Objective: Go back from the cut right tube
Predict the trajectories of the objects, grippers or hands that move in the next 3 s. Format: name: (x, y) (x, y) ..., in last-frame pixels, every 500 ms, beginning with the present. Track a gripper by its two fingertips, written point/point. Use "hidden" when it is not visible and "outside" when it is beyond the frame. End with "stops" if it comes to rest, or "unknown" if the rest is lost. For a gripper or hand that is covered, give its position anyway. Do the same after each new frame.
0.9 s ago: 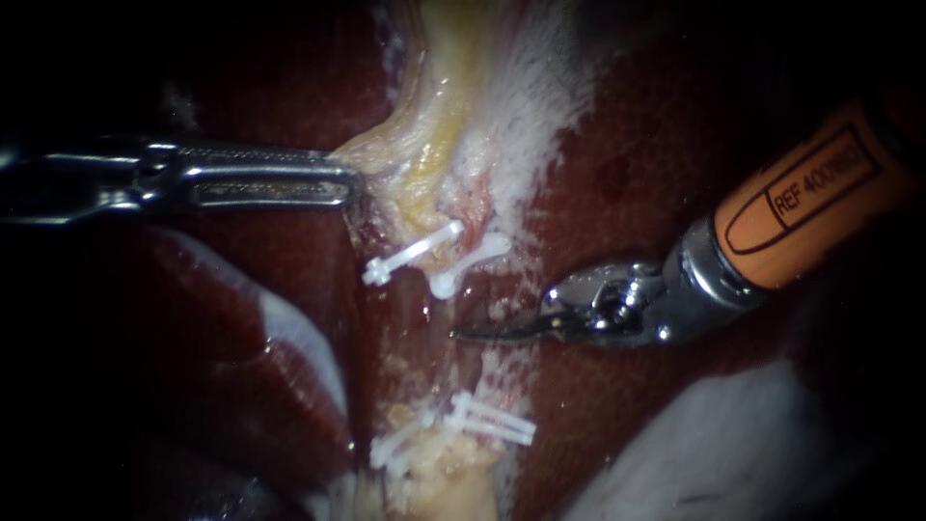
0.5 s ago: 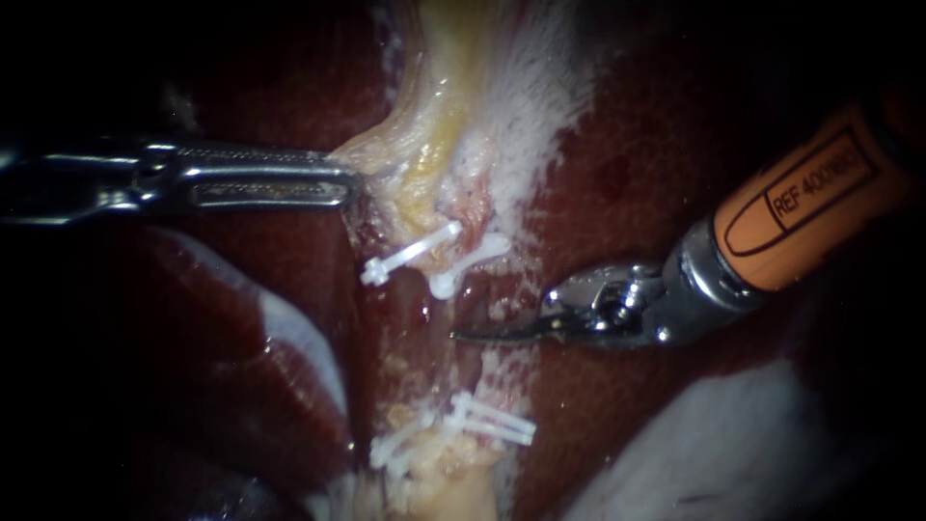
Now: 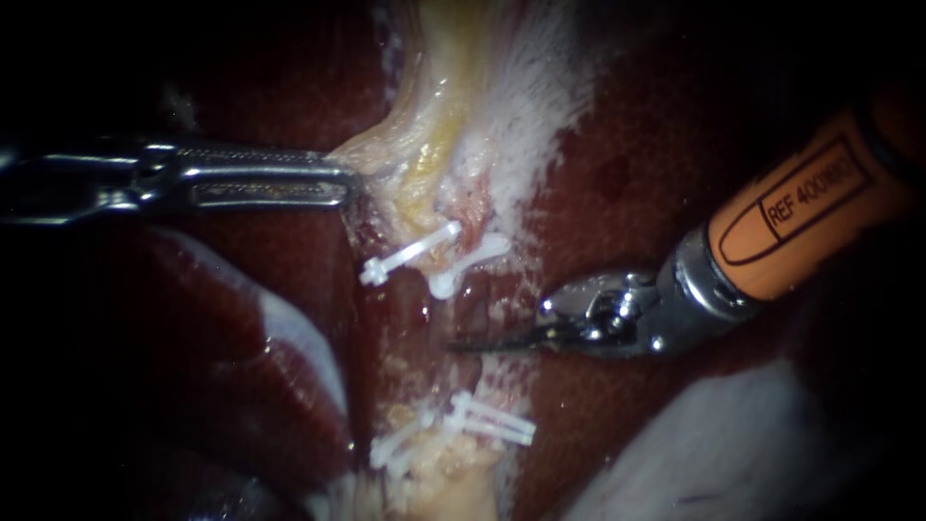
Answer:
left gripper: (356, 174)/(352, 194) (355, 174)/(350, 194) (353, 174)/(349, 194) (347, 174)/(343, 194) (349, 175)/(345, 196) (374, 193)/(369, 212) (407, 217)/(401, 236)
right scissors gripper: (447, 344)/(446, 349) (453, 330)/(441, 370) (464, 322)/(451, 376) (521, 310)/(526, 373) (560, 281)/(578, 354) (580, 265)/(604, 342) (582, 269)/(605, 346)

